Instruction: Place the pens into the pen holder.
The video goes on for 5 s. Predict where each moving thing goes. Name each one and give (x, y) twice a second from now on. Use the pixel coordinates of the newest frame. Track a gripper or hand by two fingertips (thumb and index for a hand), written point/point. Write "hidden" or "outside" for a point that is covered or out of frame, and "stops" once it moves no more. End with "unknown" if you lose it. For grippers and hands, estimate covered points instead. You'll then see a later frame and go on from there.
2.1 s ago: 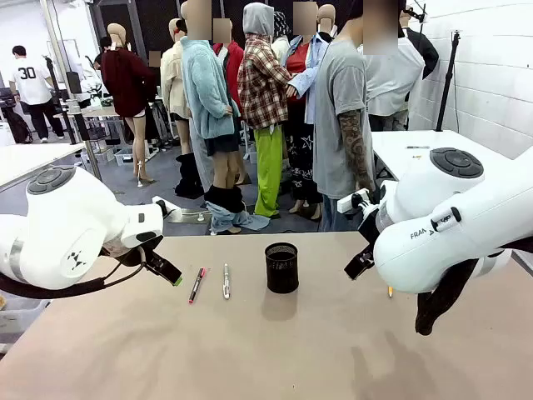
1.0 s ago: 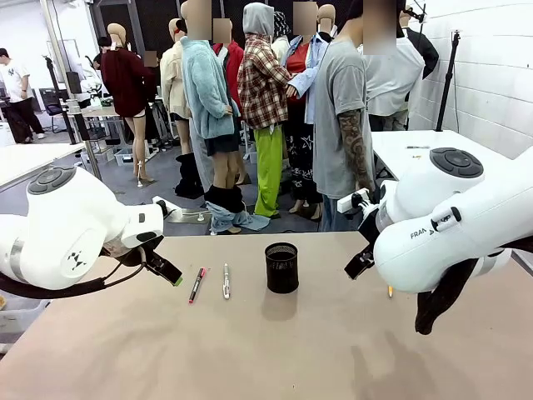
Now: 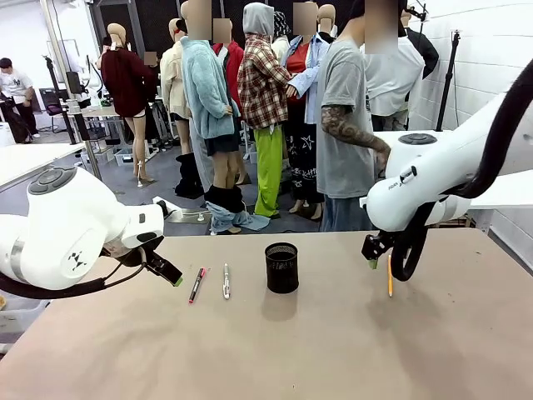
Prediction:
yellow pencil: (390, 276) (390, 276) (390, 276) (391, 277) (384, 271) (351, 240) (311, 213) (275, 208) (263, 220) (266, 228) (269, 235)
hand on the left: (396, 166)/(393, 175) outside outside outside outside outside outside outside (410, 145)/(416, 146) (411, 147)/(417, 149) (411, 148)/(416, 151)
robot's right gripper: (402, 256)/(373, 265) (404, 266)/(374, 273) (402, 273)/(379, 276) (392, 275)/(385, 276) (382, 274)/(380, 275) (352, 238)/(350, 239) (307, 210)/(306, 210) (272, 204)/(271, 204) (259, 219)/(258, 220) (265, 223)/(265, 224) (267, 234)/(267, 235)

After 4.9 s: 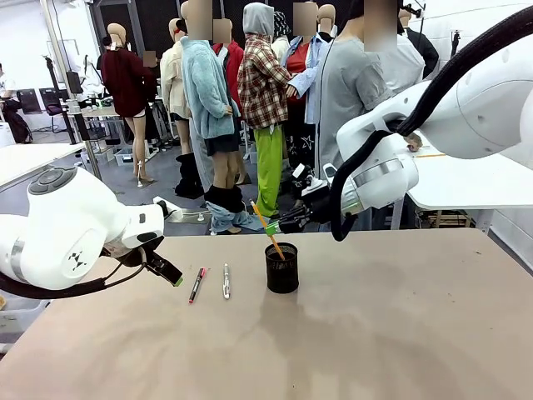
yellow pencil: (269, 233) (270, 242) (272, 257) stops
gray pen with white end: (418, 148) hidden hidden hidden hidden hidden (401, 112) hidden hidden hidden hidden
hand on the left: (411, 148)/(416, 151) outside outside outside (395, 117)/(401, 124) (396, 118)/(402, 126) (400, 120)/(404, 130) (407, 126)/(411, 137) (415, 134)/(420, 144) (421, 142)/(427, 151) (422, 144)/(429, 153)
robot's left gripper: (179, 283)/(154, 267) (179, 283)/(154, 267) (179, 283)/(154, 267) (179, 283)/(154, 267) (179, 283)/(154, 267) (179, 283)/(154, 267) (179, 283)/(154, 267) (181, 274)/(153, 260) (212, 276)/(184, 265) (214, 281)/(185, 274) (211, 284)/(182, 280)
robot's right gripper: (267, 231)/(267, 232) (268, 241)/(268, 242) (273, 240)/(271, 245) (292, 214)/(288, 221) (351, 191)/(341, 198) (392, 220)/(378, 227) (433, 218)/(403, 223) stops

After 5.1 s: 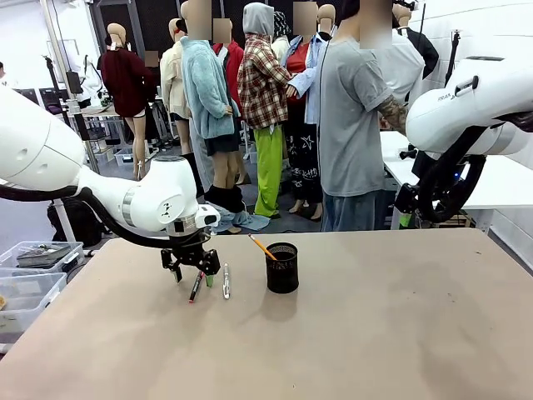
black marker with pink cap: (197, 285) (197, 285) (197, 285) (197, 280) (210, 244) (228, 215) (252, 206) (269, 209) (281, 215) (288, 223) (290, 231)
hand on the left: (422, 144)/(429, 153) (415, 134)/(422, 144) (409, 118)/(415, 127) (414, 113)/(420, 121) (415, 112)/(421, 121) (417, 114)/(422, 122) (417, 116)/(423, 124) (417, 117)/(423, 125) (416, 117)/(422, 125) (409, 119)/(415, 126) (401, 122)/(405, 128)
hand on the right: outside outside (399, 109)/(403, 117) (408, 106)/(414, 113) (410, 104)/(415, 112) (410, 108)/(415, 115) (409, 110)/(415, 117) (409, 110)/(415, 117) (407, 111)/(413, 118) (403, 116)/(406, 124) (397, 121)/(395, 131)
robot's left gripper: (211, 285)/(182, 280) (208, 286)/(189, 283) (202, 286)/(196, 284) (201, 281)/(198, 280) (213, 241)/(210, 241) (228, 213)/(226, 213) (255, 203)/(253, 203) (278, 210)/(275, 210) (284, 211)/(282, 210) (295, 222)/(293, 221) (294, 229)/(292, 229)

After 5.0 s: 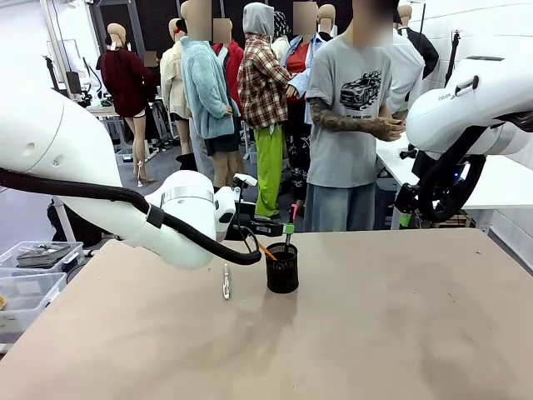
black marker with pink cap: (290, 231) (289, 244) (286, 261) stops
yellow pencil: hidden hidden (295, 137) (289, 138) (274, 141) (254, 143) (247, 145) (248, 145) (248, 145) (254, 142) (264, 140)
hand on the left: (401, 122)/(405, 128) (346, 130)/(351, 138) (296, 135)/(306, 143) (289, 135)/(299, 147) (275, 138)/(285, 151) (255, 140)/(266, 153) (247, 141)/(260, 155) (247, 142)/(261, 156) (247, 141)/(264, 154) (258, 135)/(269, 148) (274, 128)/(276, 145)
hand on the right: (397, 121)/(395, 131) (338, 133)/(328, 141) (294, 143)/(287, 149) (291, 146)/(286, 153) (280, 149)/(274, 156) (262, 150)/(255, 158) (255, 151)/(247, 159) (256, 153)/(247, 160) (257, 154)/(249, 162) (267, 154)/(260, 161) (281, 153)/(275, 160)
robot's left gripper: (294, 229)/(292, 229) (293, 236)/(291, 235) (297, 238)/(288, 234) (287, 206)/(276, 200) (225, 174)/(212, 169) (192, 212)/(175, 207) (169, 263)/(152, 260) (190, 207)/(170, 204) (223, 235)/(204, 233) (231, 257)/(213, 256) (234, 274)/(215, 273)

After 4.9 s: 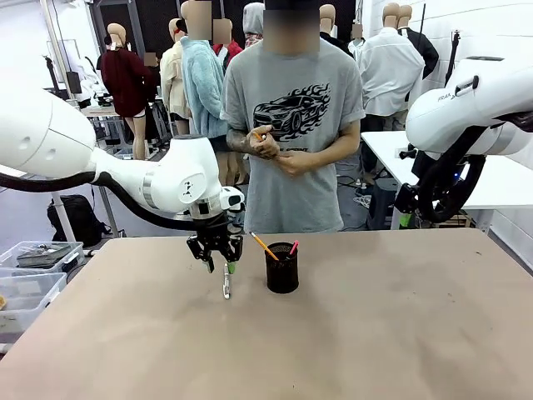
white and silver pen: (226, 282) (226, 282) (226, 282) (222, 282) (223, 276) (217, 257) (222, 238) (160, 223) (153, 207) (212, 193) (258, 198)
yellow pencil: (261, 140) (274, 139) (269, 146) (259, 148) (265, 143) (272, 167) (273, 209) (277, 225) (272, 246) (281, 254) (283, 256)
gray pen with white end: (270, 150) (277, 151) (274, 155) (271, 156) (270, 155) (276, 182) (277, 224) (281, 246) (283, 262) stops
hand on the left: (272, 127)/(274, 145) (286, 132)/(285, 144) (278, 136)/(276, 146) (261, 139)/(268, 149) (278, 127)/(275, 141) (288, 152)/(284, 168) (292, 196)/(286, 212) (296, 217)/(295, 237) (273, 212)/(270, 224) (235, 224)/(227, 232) (228, 229)/(223, 238)
hand on the right: (279, 153)/(274, 159) (288, 153)/(281, 165) (288, 157)/(282, 173) (284, 162)/(281, 168) (287, 171)/(282, 186) (291, 176)/(287, 190) (296, 179)/(291, 194) (298, 182)/(295, 196) (294, 185)/(288, 198) (322, 225)/(327, 237) (321, 230)/(328, 242)
robot's left gripper: (233, 272)/(214, 270) (238, 279)/(219, 278) (236, 283)/(217, 282) (228, 284)/(221, 284) (227, 279)/(223, 279) (221, 259)/(217, 259) (225, 241)/(222, 241) (166, 228)/(164, 227) (153, 213)/(151, 212) (212, 194)/(211, 193) (263, 201)/(262, 199)

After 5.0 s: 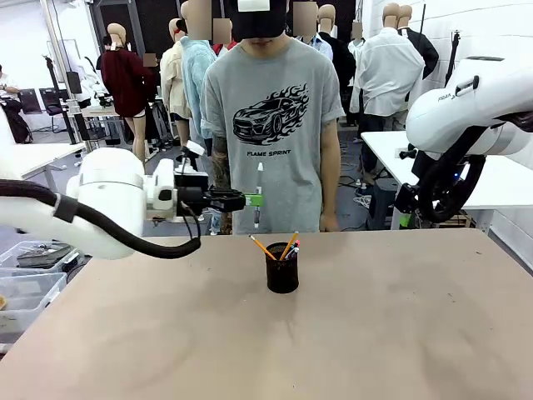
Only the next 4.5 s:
white and silver pen: (258, 198) (278, 213) (284, 224) (283, 232) (281, 242) (280, 252) stops
hand on the left: (228, 229)/(223, 238) outside outside outside outside outside outside outside (236, 238)/(233, 248) (236, 238)/(233, 248)
robot's left gripper: (263, 201)/(262, 199) (282, 217)/(281, 216) (288, 227)/(286, 226) (288, 233)/(286, 231) (288, 236)/(286, 234) (292, 237)/(287, 234) (293, 233)/(285, 227) (271, 182)/(262, 176) (196, 192)/(184, 186) (141, 237)/(122, 229)

